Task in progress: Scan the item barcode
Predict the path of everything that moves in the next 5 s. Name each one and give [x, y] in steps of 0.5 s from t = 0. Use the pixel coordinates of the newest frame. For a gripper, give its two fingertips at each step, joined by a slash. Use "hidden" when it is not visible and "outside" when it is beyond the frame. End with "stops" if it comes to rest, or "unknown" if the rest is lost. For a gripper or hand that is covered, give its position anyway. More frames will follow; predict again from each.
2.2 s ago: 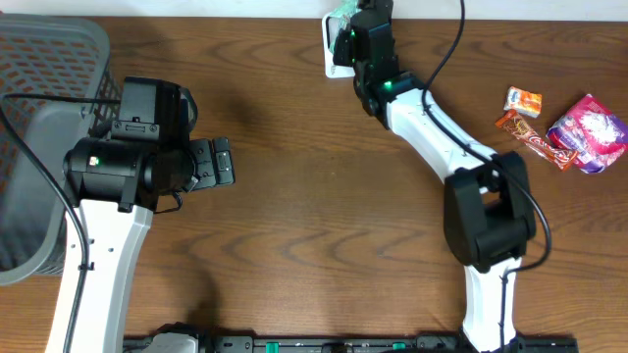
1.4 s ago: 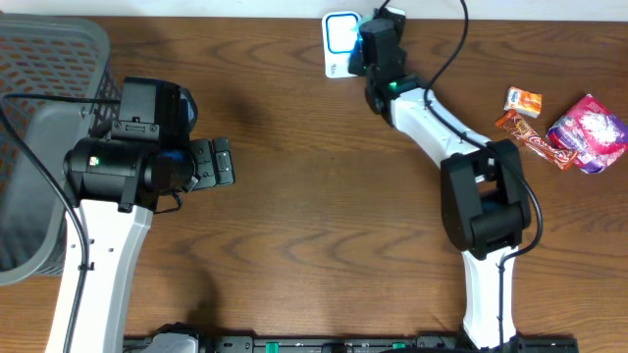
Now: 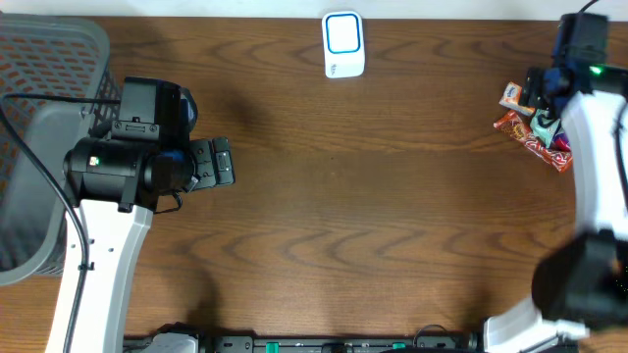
robot's right gripper: [540, 90]/[598, 103] [492, 129]/[554, 141] [448, 207]/[502, 212] [445, 218]/[499, 223] [445, 217]/[498, 222] [431, 204]/[481, 197] [424, 207]/[475, 186] [425, 212]/[478, 188] [431, 204]/[483, 188] [429, 209]/[479, 196] [432, 208]/[484, 195]

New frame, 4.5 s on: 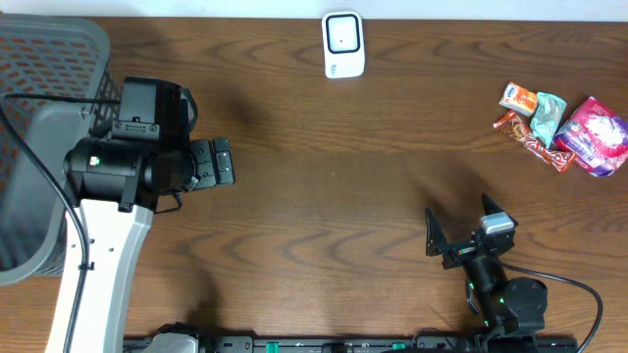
robot's left gripper: [172, 171]/[227, 163] [171, 171]/[227, 163] [171, 171]/[227, 163] [171, 171]/[227, 163] [171, 171]/[227, 163] [171, 171]/[227, 163] [171, 171]/[227, 163] [171, 174]/[226, 166] [170, 202]/[224, 196] [163, 241]/[216, 236] [169, 241]/[220, 237]
robot's right gripper: [429, 209]/[479, 196] [432, 208]/[484, 195] [444, 204]/[497, 196] [451, 201]/[505, 199] stops

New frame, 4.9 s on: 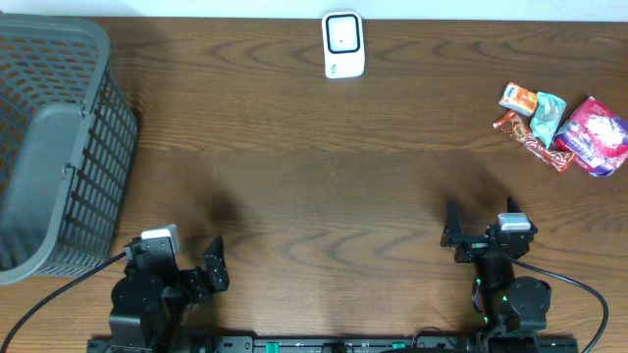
robot's left gripper: [168, 244]/[219, 240] [170, 220]/[221, 219] [170, 193]/[221, 195] [169, 188]/[219, 190] [175, 201]/[224, 200] stops

